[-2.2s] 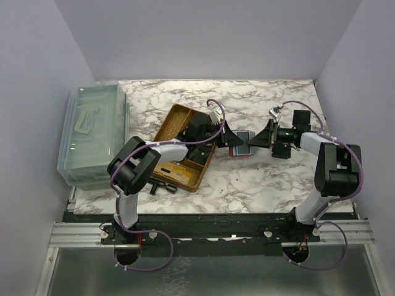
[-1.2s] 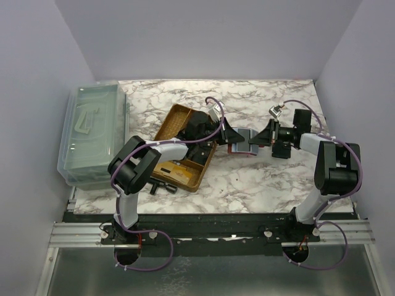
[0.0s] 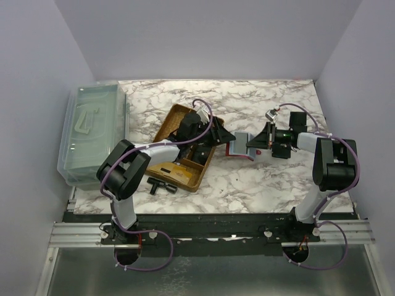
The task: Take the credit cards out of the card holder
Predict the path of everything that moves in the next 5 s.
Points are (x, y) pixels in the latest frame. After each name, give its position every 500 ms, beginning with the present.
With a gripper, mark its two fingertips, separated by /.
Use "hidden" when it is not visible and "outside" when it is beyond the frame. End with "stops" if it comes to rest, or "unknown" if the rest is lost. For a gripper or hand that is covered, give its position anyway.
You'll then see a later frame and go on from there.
red card holder: (241, 146) (241, 144) (242, 143) (242, 143) (242, 142) (242, 141) (242, 140) (240, 138) (236, 136) (232, 137) (232, 143)
black credit card: (241, 144) (241, 143) (242, 142) (242, 141) (243, 140) (243, 140) (244, 139) (245, 138) (247, 137) (251, 137) (254, 137)
left gripper: (236, 137)/(235, 139) (230, 136)/(228, 138) (231, 135)/(230, 138) (235, 136)/(233, 139) (235, 138)/(233, 140) (235, 137)/(234, 139) (237, 136)/(235, 138) (234, 134)/(233, 137) (230, 132)/(229, 134) (229, 134)/(228, 135) (228, 139)/(227, 141)
right gripper: (246, 144)/(246, 146) (246, 143)/(247, 146) (247, 142)/(248, 144) (248, 141)/(249, 144) (248, 141)/(249, 143) (248, 141)/(249, 143) (249, 140)/(249, 143) (250, 140)/(250, 142) (252, 140)/(252, 142) (256, 140)/(257, 142) (260, 139)/(261, 142)

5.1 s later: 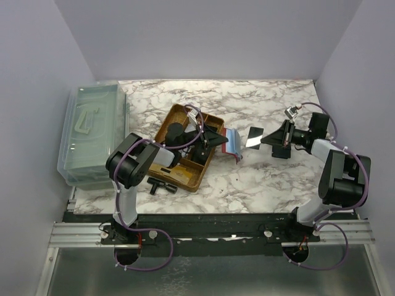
red card holder: (231, 144) (239, 151) (239, 154) (235, 155) (232, 157) (232, 160) stops
black credit card: (254, 138) (257, 136) (257, 136) (257, 136) (257, 136) (254, 137) (249, 139) (247, 139) (244, 141) (224, 136) (204, 139)
left gripper: (228, 139)/(227, 141) (232, 147)/(231, 149) (225, 148)/(224, 150) (222, 150)/(220, 152) (219, 151)/(217, 154) (224, 144)/(218, 149) (237, 132)/(229, 140) (244, 133)/(240, 139) (243, 137)/(242, 139) (223, 132)/(221, 134) (204, 135)/(202, 136)
right gripper: (260, 139)/(261, 142) (263, 138)/(264, 141) (263, 138)/(264, 141) (263, 138)/(263, 141) (262, 138)/(263, 141) (259, 139)/(260, 142) (254, 140)/(255, 143) (253, 140)/(254, 143) (251, 141)/(252, 144) (251, 139)/(252, 142) (252, 138)/(252, 142)

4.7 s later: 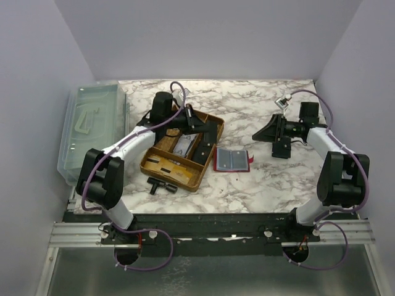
black credit card: (210, 131) (199, 144) (198, 147) (202, 146) (205, 146) (205, 146) (204, 147) (204, 147) (204, 147) (204, 147) hidden
left gripper: (210, 128)/(209, 130) (200, 139)/(198, 141) (198, 142)/(196, 143) (201, 141)/(199, 142) (204, 140)/(201, 141) (208, 140)/(203, 141) (210, 142)/(201, 142) (208, 136)/(199, 142) (211, 135)/(201, 144) (222, 146)/(212, 152) (224, 157)/(215, 161)
right gripper: (252, 136)/(253, 140) (252, 139)/(252, 143) (252, 140)/(252, 144) (251, 140)/(252, 144) (251, 140)/(252, 144) (251, 140)/(252, 144) (251, 140)/(252, 144) (247, 145)/(246, 150) (240, 152)/(240, 156) (234, 155)/(235, 158) (234, 155)/(235, 158)

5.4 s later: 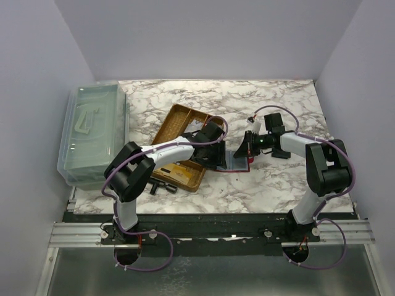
left gripper: (225, 166)/(217, 168) (226, 164)/(218, 166) (229, 162)/(222, 163) (232, 159)/(227, 162) (233, 159)/(228, 162) (234, 159)/(230, 163) (235, 158)/(231, 162) (235, 153)/(226, 156) (234, 149)/(225, 153) (237, 148)/(229, 154) (239, 150)/(233, 155)
right gripper: (233, 155)/(235, 158) (233, 155)/(235, 158) (233, 155)/(235, 158) (233, 155)/(235, 160) (234, 153)/(237, 159) (236, 153)/(238, 158) (236, 154)/(238, 158) (236, 154)/(238, 157) (238, 154)/(239, 156) (241, 152)/(242, 154) (241, 152)/(241, 154)

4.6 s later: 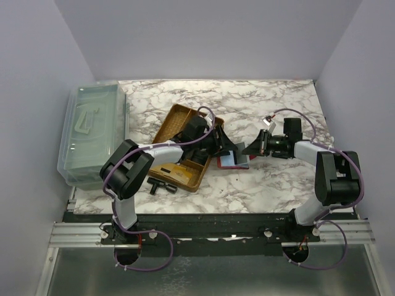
red card holder: (235, 158) (234, 158) (235, 156) (235, 154) (236, 153) (237, 152) (238, 152) (241, 152) (244, 152) stops
black credit card: (240, 154) (240, 153) (242, 151) (243, 149) (239, 148) (235, 148) (229, 146) (205, 142) (198, 148) (200, 149) (203, 150)
left gripper: (238, 149)/(230, 154) (239, 150)/(233, 155) (241, 149)/(236, 154) (239, 149)/(238, 152) (234, 148)/(233, 150) (229, 147)/(228, 149) (224, 145)/(223, 147) (204, 138)/(202, 140) (196, 142)/(195, 144) (198, 144)/(196, 145) (198, 131)/(189, 133)

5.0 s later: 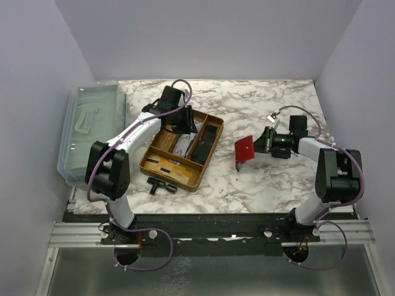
red card holder: (244, 150) (256, 138) (241, 145) (233, 160) stops
left gripper: (197, 131)/(189, 133) (187, 124)/(170, 105) (184, 122)/(162, 104) (186, 123)/(163, 106) (199, 126)/(176, 108) (219, 136)/(201, 116) (229, 144)/(216, 127) (231, 154)/(220, 143) (231, 162)/(222, 161) (233, 165)/(226, 166) (233, 165)/(227, 166)
right gripper: (248, 148)/(248, 150) (256, 133)/(257, 135) (239, 142)/(242, 144) (231, 160)/(234, 162) (231, 159)/(234, 161) (242, 154)/(244, 158) (251, 149)/(252, 153) (253, 146)/(255, 149) (251, 147)/(252, 150) (249, 147)/(252, 149) (247, 149)/(250, 152)

